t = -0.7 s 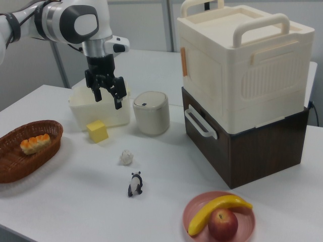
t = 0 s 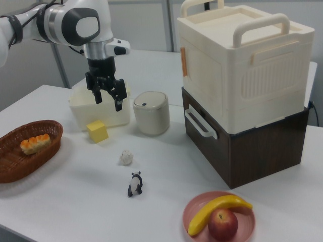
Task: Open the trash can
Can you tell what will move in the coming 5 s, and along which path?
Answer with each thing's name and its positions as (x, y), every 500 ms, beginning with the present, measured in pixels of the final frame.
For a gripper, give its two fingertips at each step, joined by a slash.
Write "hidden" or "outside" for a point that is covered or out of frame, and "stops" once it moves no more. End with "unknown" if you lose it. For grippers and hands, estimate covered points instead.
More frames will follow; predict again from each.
gripper: (119, 110)/(100, 103) (120, 109)/(102, 103) (123, 110)/(105, 104) (129, 106)/(110, 100) (133, 105)/(115, 99) (143, 107)/(131, 103) (132, 86)/(131, 86) (136, 88)/(136, 88) (141, 97)/(141, 97) (141, 100)/(141, 100) (141, 101)/(141, 101)

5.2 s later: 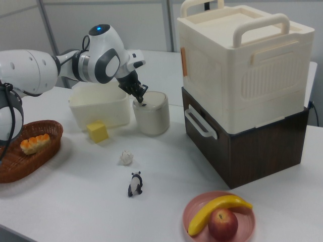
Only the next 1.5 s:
gripper: (141, 101)/(141, 101) (136, 99)/(135, 98) (124, 96)/(110, 92) (126, 96)/(108, 90)

